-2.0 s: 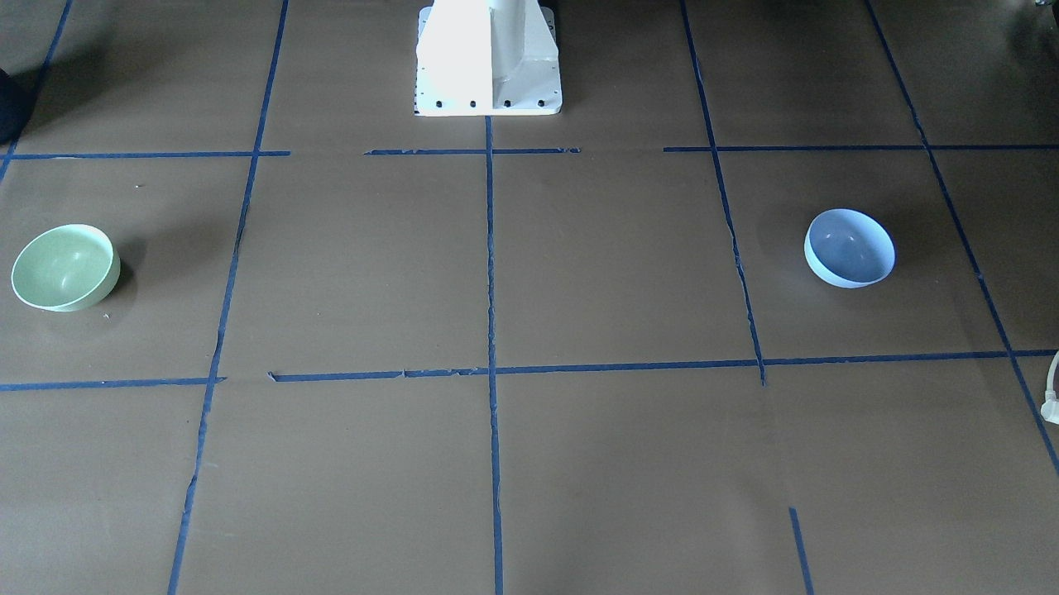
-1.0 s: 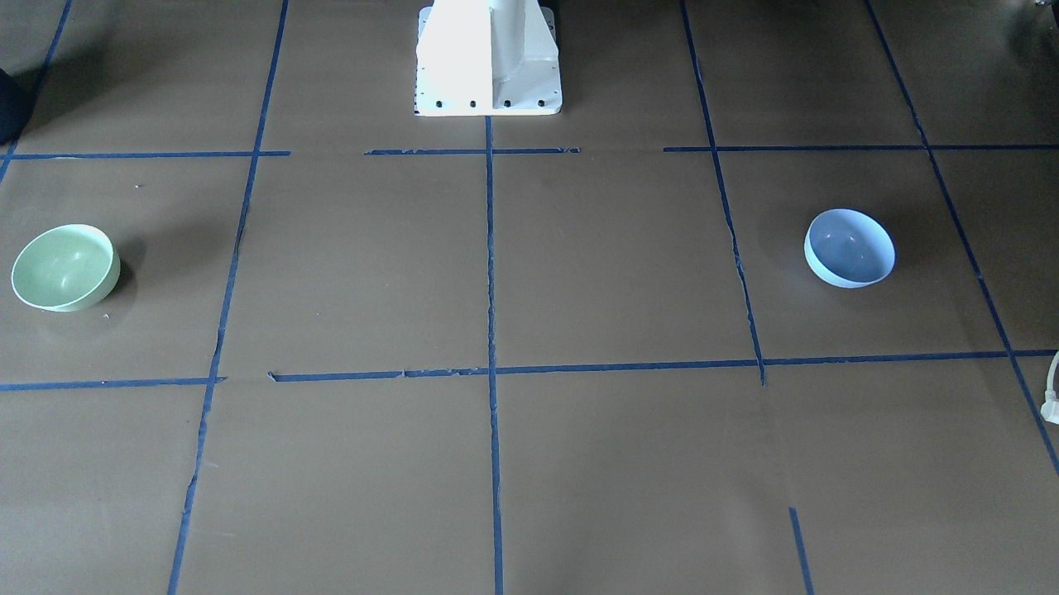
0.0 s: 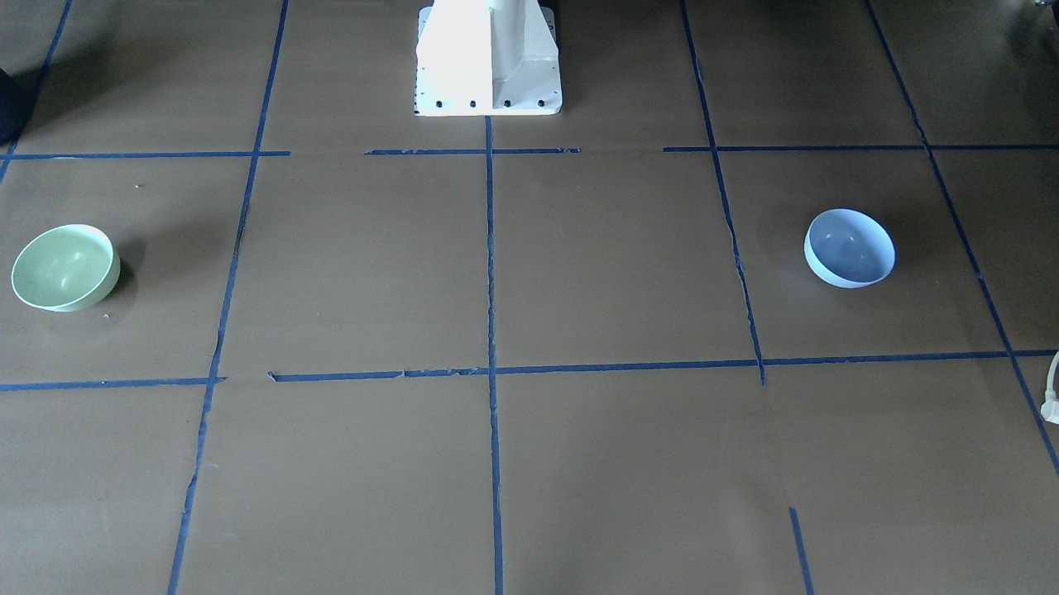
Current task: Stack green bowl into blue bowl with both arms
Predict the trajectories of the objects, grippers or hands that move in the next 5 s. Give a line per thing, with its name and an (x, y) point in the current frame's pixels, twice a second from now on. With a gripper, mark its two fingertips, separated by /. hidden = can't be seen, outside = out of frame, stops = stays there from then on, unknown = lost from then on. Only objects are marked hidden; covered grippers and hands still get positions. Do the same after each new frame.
blue bowl: (849, 248) (849, 248) (849, 248) (849, 248) (847, 248) (845, 248) (831, 252) (806, 259) (781, 266) (660, 264) (533, 262)
robot's left gripper: outside outside (1044, 245)/(993, 239) (959, 261)/(913, 261) (907, 259)/(864, 259) (888, 258)/(857, 257) (869, 252)/(867, 252) (852, 253)/(850, 253) (743, 278)/(741, 278) (595, 279)/(593, 279) (529, 260)/(526, 260)

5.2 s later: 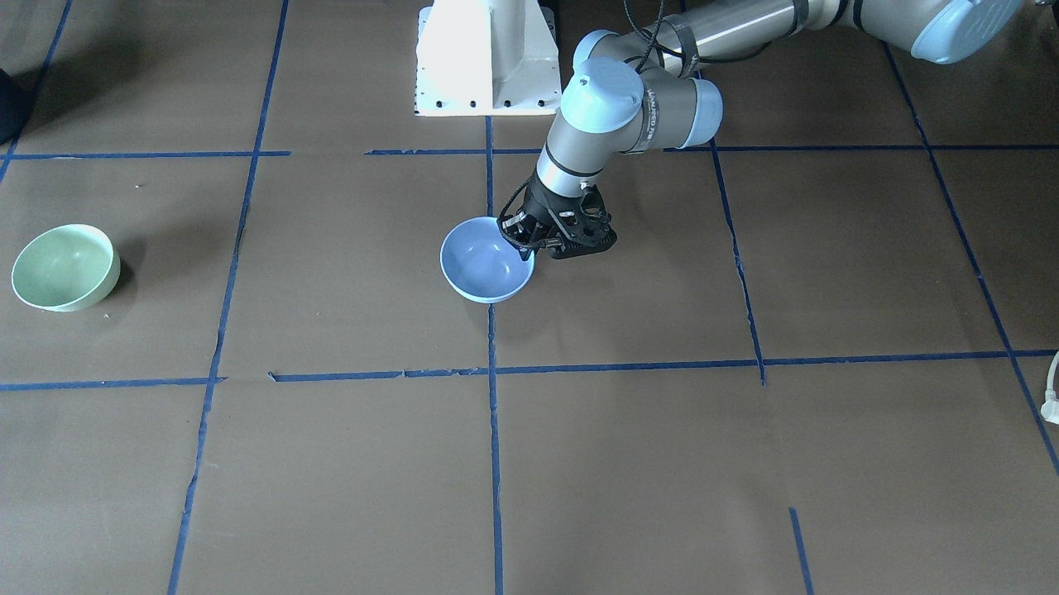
green bowl: (66, 268) (66, 268) (66, 268) (67, 268) (72, 270) (77, 271) (105, 272) (204, 269) (304, 266) (390, 257) (452, 237)
robot's left gripper: (524, 257)/(521, 257) (542, 239)/(510, 243) (608, 198)/(549, 206) (664, 196)/(604, 202) (735, 206)/(673, 209) (811, 209)/(749, 210) (915, 209)/(850, 206) (988, 200)/(921, 197) (1014, 201)/(946, 202) (1024, 204)/(958, 207) (1028, 203)/(962, 207)
robot's right gripper: outside outside outside (31, 284)/outside (46, 285)/outside (39, 289)/(27, 290) (50, 283)/(47, 284) (108, 296)/(105, 296) (241, 298)/(239, 298) (373, 261)/(371, 261) (438, 238)/(435, 239)

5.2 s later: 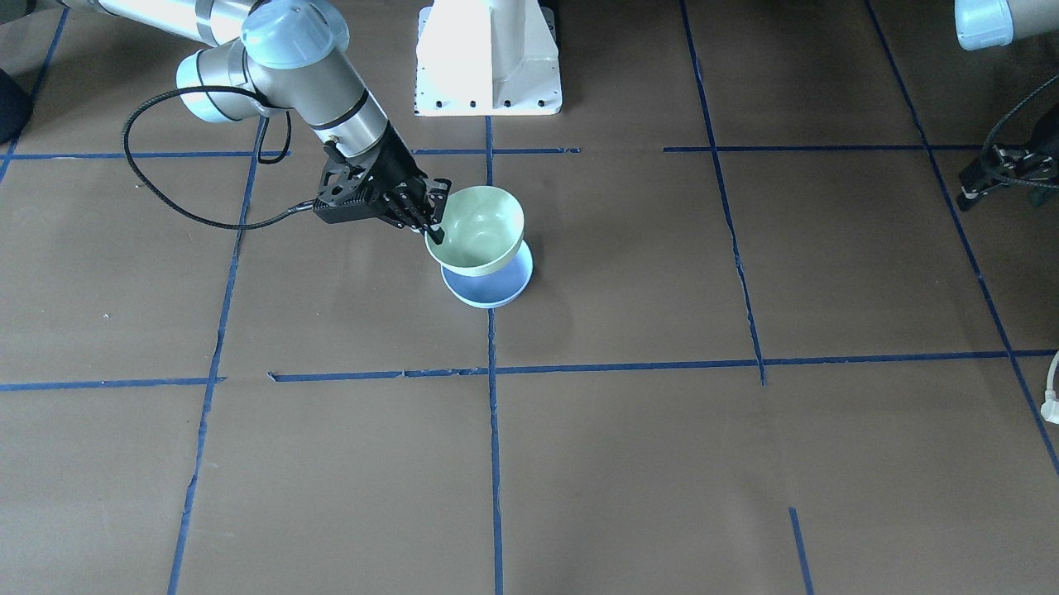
green bowl: (475, 230) (482, 249) (487, 263) stops
robot's left gripper: (1030, 203)/(964, 207) (1031, 202)/(965, 206) (1031, 201)/(966, 206) (1045, 202)/(978, 205) outside/(1028, 205) outside/(1056, 187) outside outside stops
robot's right gripper: (445, 241)/(442, 241) (452, 252)/(447, 253) (461, 255)/(425, 259) (395, 269)/(334, 273) (192, 277)/(121, 292) outside outside outside outside outside outside

